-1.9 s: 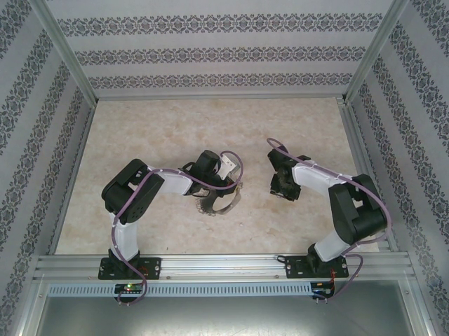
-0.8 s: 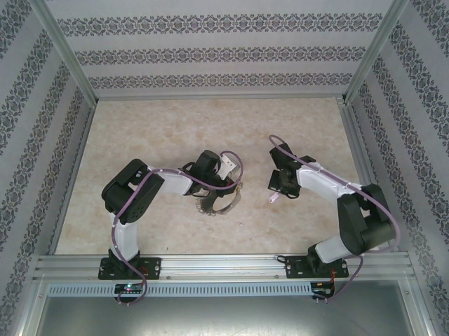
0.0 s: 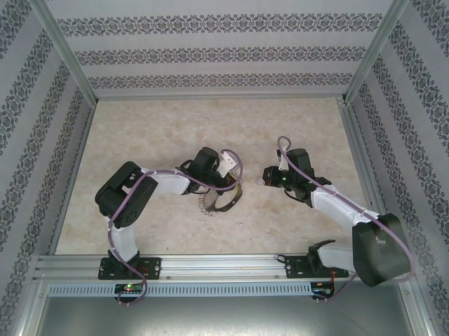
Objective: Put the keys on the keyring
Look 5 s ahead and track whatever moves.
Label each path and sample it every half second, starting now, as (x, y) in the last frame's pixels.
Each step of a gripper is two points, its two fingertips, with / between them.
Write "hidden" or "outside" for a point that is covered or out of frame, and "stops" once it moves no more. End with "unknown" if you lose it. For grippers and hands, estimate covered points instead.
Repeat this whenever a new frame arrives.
key with pink tag: (262, 181) (253, 177) (248, 178) stops
robot's right gripper: (264, 174)/(264, 174) (255, 171)/(255, 171) (248, 176)/(249, 176) (247, 175)/(247, 174) (245, 171)/(245, 170) (247, 173)/(247, 173) (250, 176)/(250, 176) (245, 179)/(245, 179) (243, 174)/(244, 174) (246, 172)/(246, 172) (248, 174)/(248, 174)

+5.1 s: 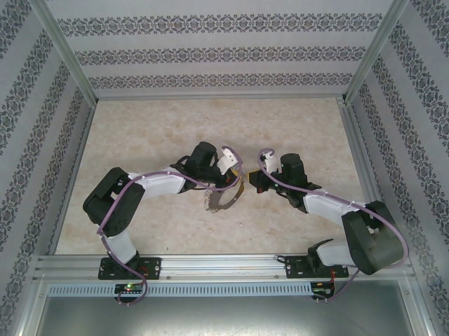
large metal keyring plate with small rings: (225, 190) (225, 190) (226, 190) (226, 190) (227, 190) (226, 190) (225, 189) (227, 184) (228, 174) (229, 166) (230, 165)
key with pink tag: (247, 177) (247, 179) (249, 180) (247, 182) (247, 183) (246, 184) (244, 183) (242, 175) (239, 166) (236, 158) (234, 157)
robot's left gripper: (240, 179)/(240, 179) (241, 179)/(241, 179) (241, 177)/(241, 178) (242, 178)/(242, 178) (242, 179)/(242, 179) (242, 179)/(242, 179) (242, 178)/(242, 178) (235, 159)/(237, 162) (230, 154)/(232, 158) (226, 144)/(228, 148) (230, 148)/(232, 152)
robot's right gripper: (248, 174)/(248, 174) (248, 178)/(248, 178) (250, 176)/(254, 175) (247, 177)/(252, 175) (246, 175)/(250, 173) (244, 175)/(246, 175) (244, 176)/(245, 176) (244, 163)/(244, 163) (240, 146)/(240, 146) (237, 145)/(237, 145) (234, 146)/(234, 146)

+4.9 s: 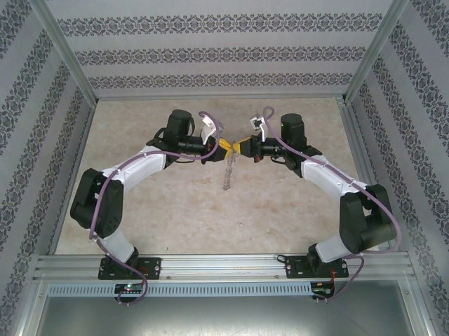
robot's right gripper: (234, 146)/(234, 146) (233, 147)/(233, 147) (232, 147)/(232, 147) (241, 142)/(245, 138) (241, 146)/(244, 144) (237, 147)/(239, 145) (237, 147)/(237, 147) (236, 153)/(236, 153) (243, 142)/(245, 139) (236, 143)/(238, 140) (234, 145)/(235, 143)

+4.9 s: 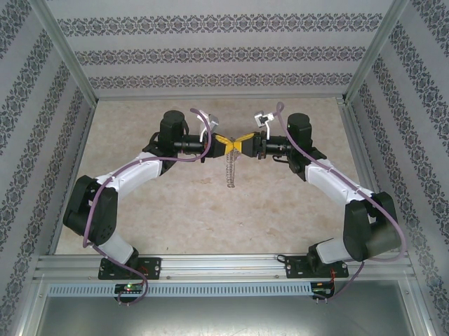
large metal keyring plate with small rings: (230, 162) (231, 164) (235, 153) (234, 151) (234, 153) (229, 153) (227, 152) stops
key with pink tag: (235, 153) (236, 154) (238, 142) (238, 137) (238, 141) (235, 141) (233, 140) (232, 140) (232, 140) (232, 138) (232, 136)
robot's left gripper: (233, 146)/(233, 146) (233, 147)/(233, 147) (230, 135)/(231, 139) (226, 121)/(227, 126) (226, 130)/(226, 135) (227, 131)/(226, 136) (227, 132)/(227, 136) (228, 133)/(227, 135) (227, 135)/(227, 135) (228, 133)/(228, 133) (228, 131)/(228, 131)
robot's right gripper: (234, 145)/(236, 142) (234, 145)/(234, 144) (237, 135)/(237, 135) (237, 125)/(237, 125) (234, 133)/(234, 133) (232, 133)/(232, 133) (229, 132)/(229, 132) (229, 132)/(229, 132) (229, 132)/(229, 132) (228, 130)/(228, 130) (228, 127)/(228, 127)

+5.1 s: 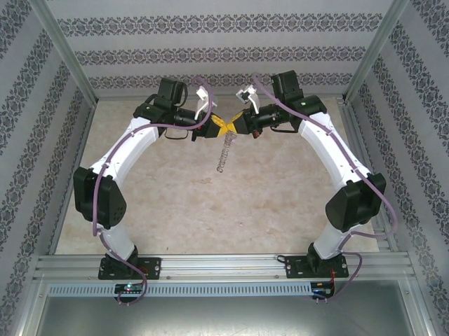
large metal keyring plate with small rings: (226, 148) (231, 150) (230, 147) (228, 145) (228, 145) (227, 146) (226, 147) (233, 147) stops
robot's left gripper: (227, 130)/(227, 130) (229, 131)/(229, 132) (228, 129)/(228, 129) (228, 127)/(228, 127) (228, 128)/(228, 128) (229, 129)/(229, 129) (230, 128)/(230, 128) (230, 128)/(230, 129) (232, 130)/(232, 130) (231, 128)/(232, 130) (218, 108)/(229, 128)
robot's right gripper: (228, 127)/(228, 127) (236, 122)/(240, 115) (244, 142)/(249, 137) (235, 141)/(239, 136) (233, 138)/(233, 138) (228, 140)/(228, 140) (243, 139)/(245, 135) (236, 133)/(238, 129) (234, 131)/(235, 129) (234, 129)/(234, 129) (236, 127)/(236, 126)

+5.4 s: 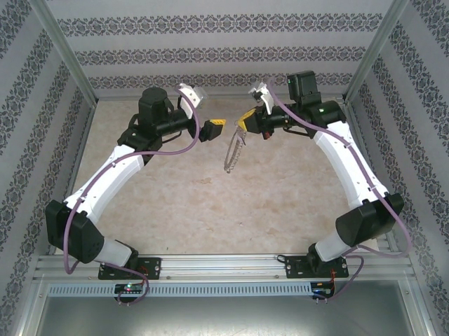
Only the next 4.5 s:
robot's left gripper: (208, 98)/(224, 121) (220, 108)/(227, 128) (227, 121)/(228, 134) (229, 126)/(230, 137) (230, 133)/(230, 134) (231, 134)/(231, 134) (232, 128)/(232, 128) stops
robot's right gripper: (239, 123)/(239, 123) (241, 126)/(241, 126) (238, 132)/(238, 132) (233, 132)/(233, 132) (232, 132)/(232, 132) (244, 133)/(247, 127) (241, 139)/(245, 132) (237, 137)/(237, 137) (227, 141)/(227, 141) (243, 147)/(244, 142)

